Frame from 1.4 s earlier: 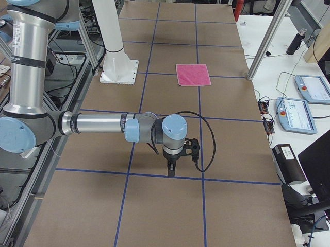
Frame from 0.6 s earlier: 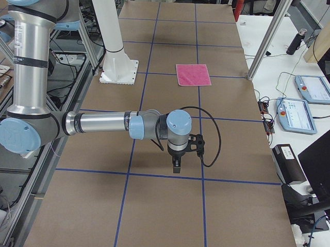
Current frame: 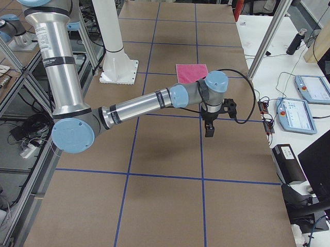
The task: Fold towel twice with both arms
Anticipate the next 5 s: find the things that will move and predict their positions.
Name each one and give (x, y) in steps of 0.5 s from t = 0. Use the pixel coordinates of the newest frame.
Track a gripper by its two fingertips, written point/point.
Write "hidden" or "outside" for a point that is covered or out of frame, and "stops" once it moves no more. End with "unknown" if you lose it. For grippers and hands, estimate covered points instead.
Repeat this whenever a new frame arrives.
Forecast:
robot's left gripper: outside/(199, 1) (197, 19)/(196, 23) (185, 41)/(188, 43) (179, 59)/(183, 61) (178, 62)/(182, 65) (177, 63)/(181, 66) (177, 64)/(180, 67) (177, 64)/(180, 67) stops
robot's right gripper: (205, 120)/(208, 135) (202, 101)/(207, 114) (199, 89)/(201, 102) (196, 83)/(197, 96) (195, 82)/(197, 95) (196, 82)/(197, 95) (196, 82)/(197, 95) (196, 82)/(197, 95) (196, 82)/(197, 95) (196, 81)/(197, 94) (194, 76)/(194, 88)

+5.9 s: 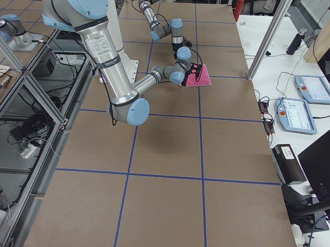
robot's left gripper: (178, 66)/(179, 66) (179, 65)/(179, 65) (179, 65)/(179, 65) (179, 65)/(179, 65) (179, 65)/(179, 65) (179, 65)/(179, 65) (179, 64)/(179, 64) (178, 62)/(178, 62) (185, 56)/(185, 56) (188, 56)/(188, 56) (190, 57)/(190, 57)
robot's right gripper: (188, 73)/(185, 84) (185, 74)/(181, 84) (183, 76)/(180, 86) (182, 78)/(179, 86) (182, 79)/(180, 85) (181, 82)/(181, 82) (181, 81)/(181, 81) (179, 74)/(179, 74) (185, 71)/(185, 71) (193, 72)/(193, 72) (198, 77)/(198, 77)

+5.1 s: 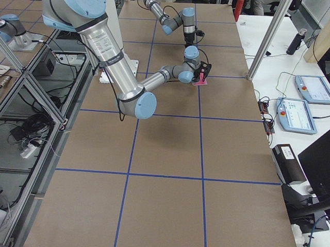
robot's left gripper: (190, 57)/(190, 57) (193, 59)/(193, 59) (194, 60)/(194, 60) (195, 60)/(195, 60) (195, 60)/(196, 60) (193, 57)/(199, 60) (198, 53)/(204, 55) (201, 48)/(207, 50) stops
robot's right gripper: (199, 77)/(199, 77) (200, 75)/(200, 75) (202, 74)/(202, 74) (203, 75)/(203, 75) (203, 74)/(202, 76) (205, 70)/(200, 79) (204, 71)/(199, 81) (200, 75)/(197, 84) (196, 76)/(194, 85) (195, 79)/(193, 85) (195, 82)/(194, 83)

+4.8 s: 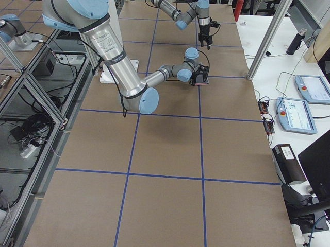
pink and grey towel: (200, 74) (197, 75) (193, 76) (186, 73) (179, 69) (178, 67) (176, 67) stops
robot's left gripper: (202, 46)/(208, 49) (203, 46)/(209, 48) (203, 45)/(209, 48) (203, 45)/(209, 48) (202, 45)/(209, 48) (202, 45)/(208, 48) (202, 46)/(208, 48) (202, 46)/(208, 48) (195, 51)/(202, 53) (183, 59)/(190, 62) (179, 61)/(185, 63)
robot's right gripper: (195, 81)/(194, 84) (194, 81)/(194, 81) (188, 77)/(188, 77) (175, 69)/(175, 69) (167, 59)/(167, 59) (168, 55)/(168, 56) (169, 52)/(169, 54) (176, 45)/(173, 55) (193, 57)/(190, 69) (200, 70)/(199, 82) (202, 72)/(200, 84)

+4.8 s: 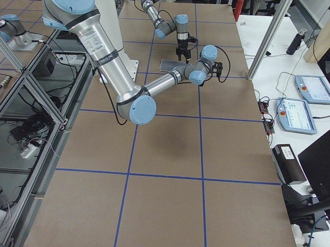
robot's left gripper: (180, 60)/(187, 63) (177, 62)/(184, 64) (177, 62)/(183, 65) (178, 62)/(185, 65) (179, 62)/(185, 65) (179, 62)/(185, 65) (180, 61)/(186, 65) (181, 58)/(187, 61) (175, 52)/(180, 54) (165, 56)/(169, 59) (163, 57)/(167, 61)

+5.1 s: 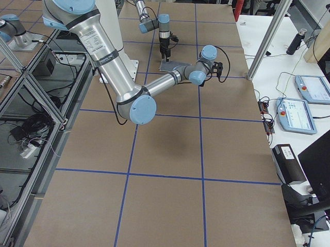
pink and grey towel: (175, 67) (175, 67) (175, 67) (177, 67) (179, 67) (181, 67) (183, 66) (185, 66) (187, 66) (189, 66) (190, 65)
robot's left gripper: (163, 58)/(167, 61) (163, 59)/(167, 61) (164, 60)/(165, 60) (163, 59)/(163, 59) (170, 59)/(170, 59) (181, 58)/(181, 58) (185, 57)/(185, 57) (189, 61)/(189, 61) (193, 62)/(193, 62) (195, 61)/(195, 61) (197, 59)/(197, 59)

